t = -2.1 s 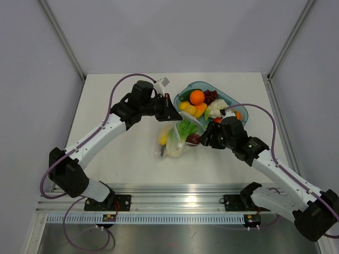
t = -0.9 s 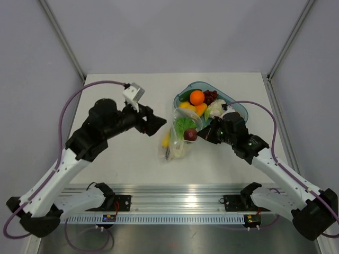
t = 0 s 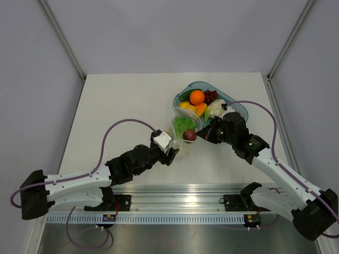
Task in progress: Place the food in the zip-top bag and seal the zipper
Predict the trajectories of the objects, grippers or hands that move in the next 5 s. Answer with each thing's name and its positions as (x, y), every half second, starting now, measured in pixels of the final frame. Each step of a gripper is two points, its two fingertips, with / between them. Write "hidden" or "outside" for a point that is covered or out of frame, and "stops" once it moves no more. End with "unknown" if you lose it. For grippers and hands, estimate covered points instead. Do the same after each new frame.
clear zip-top bag of toy food: (182, 133) (182, 133) (180, 134) (178, 134) (178, 135) (177, 136) (175, 139) (173, 141) stops
robot's left gripper: (169, 139)/(179, 149) (170, 139)/(179, 147) (175, 142)/(175, 142) (166, 134)/(166, 134) (170, 132)/(170, 132) (169, 130)/(169, 130) (168, 131)/(168, 131) (166, 130)/(166, 130) (165, 130)/(165, 130) (164, 130)/(164, 130) (160, 123)/(165, 134)
robot's right gripper: (198, 133)/(198, 133) (198, 133)/(198, 133) (197, 133)/(197, 133) (193, 135)/(193, 135) (198, 129)/(205, 126) (189, 128)/(193, 119) (179, 130)/(179, 117) (169, 134)/(168, 122) (165, 132)/(164, 122) (164, 127)/(164, 127) (163, 127)/(163, 127)

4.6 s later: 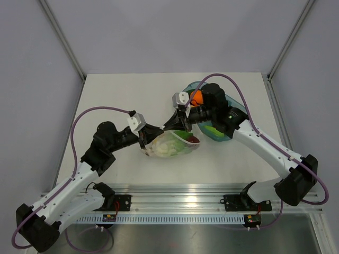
robot's left gripper: (163, 129)/(164, 131) (160, 124)/(165, 134) (161, 125)/(165, 133) (164, 130)/(165, 131) (158, 129)/(158, 129) (157, 125)/(161, 136) (162, 131)/(165, 142) (165, 134)/(166, 139) (165, 132)/(167, 138) (165, 135)/(165, 135) (165, 135)/(165, 135)

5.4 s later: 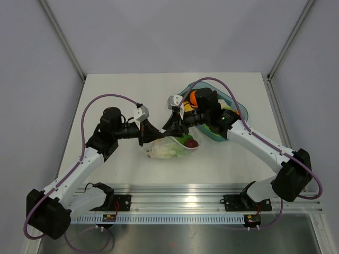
clear zip-top bag of toy food: (173, 145) (173, 145) (173, 146) (174, 146) (173, 145) (177, 148) (177, 143) (173, 140) (169, 134) (149, 110) (143, 124)
robot's left gripper: (165, 135)/(165, 135) (165, 135)/(165, 135) (165, 135)/(165, 135) (164, 135)/(164, 135) (163, 134)/(163, 134) (161, 130)/(161, 130) (157, 124)/(157, 124) (152, 118)/(152, 118) (149, 115)/(149, 115) (136, 95)/(136, 95) (98, 80)/(116, 75)
robot's right gripper: (163, 135)/(163, 129) (163, 136)/(162, 129) (162, 132)/(162, 131) (166, 134)/(166, 133) (175, 138)/(175, 137) (188, 141)/(189, 141) (193, 141)/(193, 140) (197, 141)/(198, 140) (200, 143)/(200, 142) (176, 118)/(177, 117) (157, 124)/(165, 110)

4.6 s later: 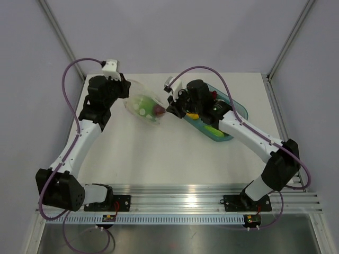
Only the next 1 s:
clear zip-top bag of toy food: (144, 104) (143, 132) (142, 137)
robot's left gripper: (127, 82)/(130, 82) (98, 87)/(115, 81) (102, 120)/(117, 110)
robot's right gripper: (168, 109)/(168, 108) (162, 127)/(172, 113) (205, 124)/(225, 122)

